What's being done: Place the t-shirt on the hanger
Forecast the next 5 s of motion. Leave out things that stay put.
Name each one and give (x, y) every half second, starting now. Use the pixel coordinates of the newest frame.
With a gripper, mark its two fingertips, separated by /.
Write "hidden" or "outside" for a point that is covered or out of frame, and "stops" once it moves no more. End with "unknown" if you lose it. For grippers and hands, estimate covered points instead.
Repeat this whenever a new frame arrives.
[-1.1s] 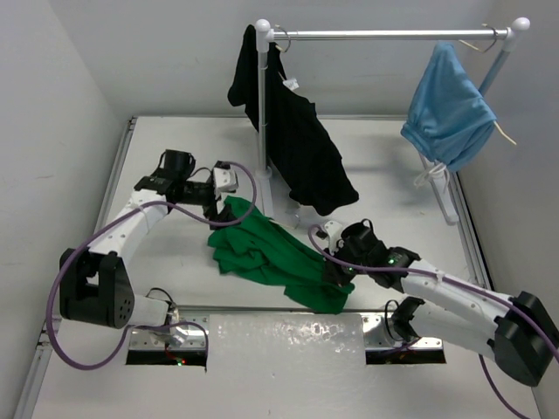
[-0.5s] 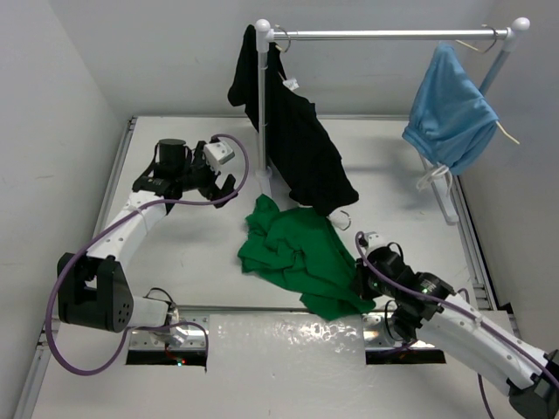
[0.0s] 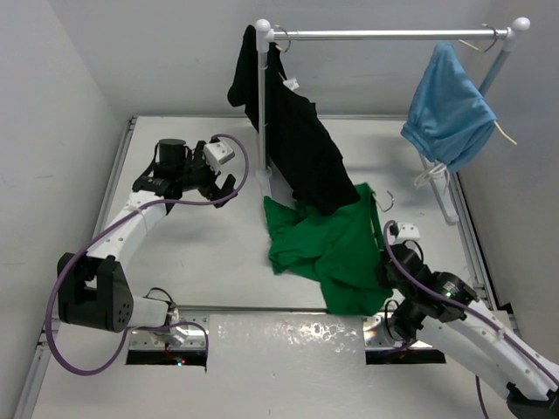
green t-shirt: (334, 246) (374, 194) (384, 158) (406, 146) (420, 136) (403, 147) (401, 170) (413, 145) (416, 140) (417, 140) (421, 135)
cream hanger with metal hook: (378, 223) (398, 158) (408, 110) (432, 90) (453, 81) (431, 94) (431, 114) (446, 84) (452, 79) stops
robot's right gripper: (376, 268)/(377, 268) (403, 212)/(404, 212) (410, 150)/(411, 150) (431, 139)/(433, 139) (452, 128)/(453, 128) (421, 165)/(422, 165) (432, 165)/(433, 165) (444, 125)/(445, 125) (451, 124)/(452, 124) (439, 124)/(478, 122) (418, 133)/(461, 128)

